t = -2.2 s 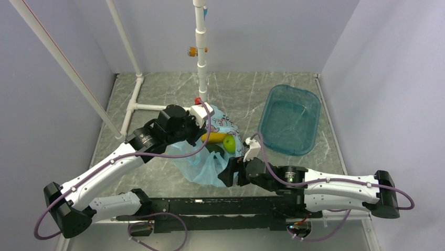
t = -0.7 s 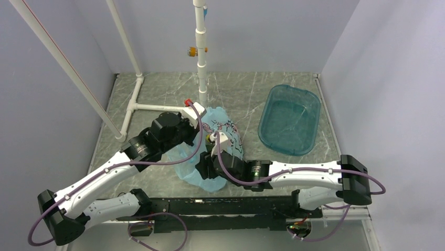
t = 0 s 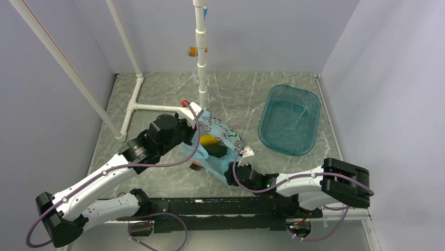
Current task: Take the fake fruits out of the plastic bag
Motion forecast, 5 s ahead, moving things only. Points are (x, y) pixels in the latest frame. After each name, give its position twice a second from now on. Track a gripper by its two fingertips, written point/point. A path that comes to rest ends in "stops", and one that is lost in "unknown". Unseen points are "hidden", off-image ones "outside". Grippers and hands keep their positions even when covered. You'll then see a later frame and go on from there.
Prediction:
robot's left gripper: (199, 125)/(199, 125) (202, 127)/(202, 127) (203, 128)/(203, 128) (203, 128)/(203, 128) (204, 130)/(204, 130) (207, 131)/(207, 131) stops
robot's right gripper: (225, 173)/(233, 171) (219, 171)/(230, 168) (214, 159)/(223, 157) (215, 161)/(221, 159) (228, 163)/(233, 162) (221, 161)/(229, 160) (210, 155)/(226, 149) (209, 153)/(224, 143) (210, 155)/(220, 147) (204, 152)/(219, 143) (205, 150)/(217, 143)

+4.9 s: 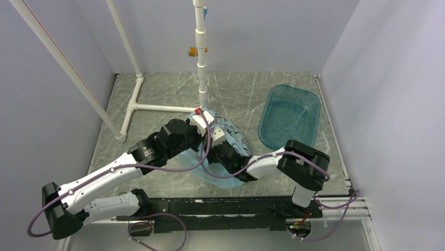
dark green avocado: hidden hidden (218, 151) (250, 144) hidden hidden (270, 132) stops
robot's right gripper: (205, 150)/(217, 143) (207, 149)/(217, 143) (216, 157)/(225, 150) (250, 150)/(257, 145) (262, 134)/(274, 137) (274, 125)/(285, 130) (269, 128)/(279, 133) (265, 130)/(277, 135) (268, 124)/(283, 131) (243, 144)/(256, 140) (218, 169)/(230, 159)

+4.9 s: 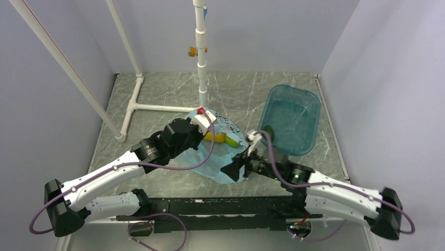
green apple: (233, 140) (233, 138) hidden hidden hidden hidden (235, 131) hidden hidden hidden hidden
robot's left gripper: (204, 130)/(204, 130) (204, 129)/(204, 129) (207, 131)/(207, 131) (207, 131)/(207, 131) (207, 132)/(207, 132) (207, 131)/(207, 131) (208, 132)/(208, 132) (211, 137)/(211, 137) (214, 140)/(214, 140) (214, 139)/(214, 139) (212, 136)/(212, 136)
robot's right gripper: (221, 168)/(232, 159) (219, 148)/(236, 142) (218, 137)/(237, 134) (224, 136)/(242, 136) (226, 134)/(242, 134) (229, 131)/(235, 130) (226, 134)/(238, 133) (223, 130)/(240, 134) (216, 134)/(234, 136) (206, 129)/(224, 129) (212, 127)/(223, 127)

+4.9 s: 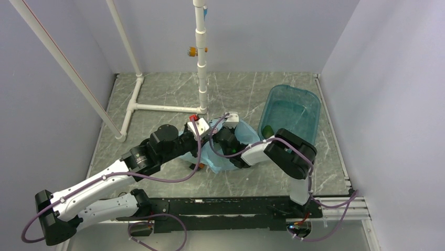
green apple: hidden (240, 132) (239, 134) (265, 132) (283, 137) (283, 140) (281, 141) hidden (281, 142) stops
robot's right gripper: (211, 127)/(222, 127) (224, 129)/(237, 129) (230, 137)/(242, 135) (264, 126)/(278, 130) (284, 132)/(297, 139) (276, 137)/(289, 143) (271, 133)/(290, 140) (233, 142)/(246, 137) (222, 185)/(233, 177) (207, 180)/(220, 172) (212, 151)/(227, 146)

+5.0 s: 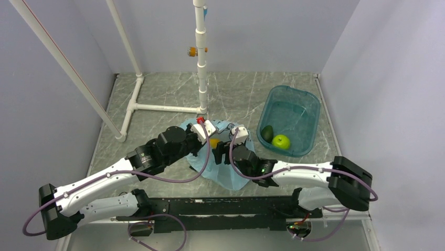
long yellow fruit: (213, 143) (213, 143) (213, 143) (213, 143) hidden hidden hidden hidden (218, 131) (220, 137) (243, 135)
robot's left gripper: (208, 135)/(208, 135) (208, 135)/(208, 135) (207, 134)/(207, 134) (207, 134)/(207, 134) (208, 135)/(208, 135) (208, 135)/(208, 135) (207, 135)/(207, 135) (207, 134)/(207, 134) (207, 134)/(207, 134) (206, 134)/(206, 134) (199, 128)/(199, 128)
robot's right gripper: (212, 150)/(228, 145) (208, 159)/(221, 150) (204, 181)/(212, 168) (221, 171)/(231, 162) (212, 148)/(224, 142) (197, 147)/(212, 137) (192, 147)/(209, 142) (202, 144)/(208, 143) (213, 138)/(219, 137) (218, 150)/(224, 148) (241, 154)/(246, 151)

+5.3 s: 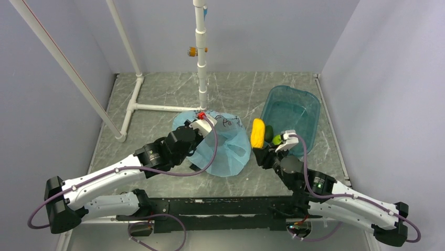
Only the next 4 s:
light blue plastic bag: (214, 142) (213, 141) (213, 142) (212, 142) (208, 140) (204, 139) stops
long yellow fruit: (258, 133) (279, 130) (291, 128) hidden hidden hidden hidden (296, 140) (296, 140)
robot's left gripper: (197, 128)/(197, 128) (196, 127)/(196, 127) (196, 127)/(196, 127) (196, 126)/(196, 126) (193, 125)/(193, 125) (192, 124)/(194, 125) (181, 117)/(201, 131) (135, 112)/(154, 125) (117, 126)/(132, 138)
robot's right gripper: (254, 148)/(260, 147) (272, 142)/(279, 144) (289, 138)/(296, 141) (293, 143)/(299, 146) (287, 140)/(300, 145) (275, 135)/(295, 141) (278, 130)/(297, 133) (308, 132)/(331, 135) (340, 147)/(364, 150)

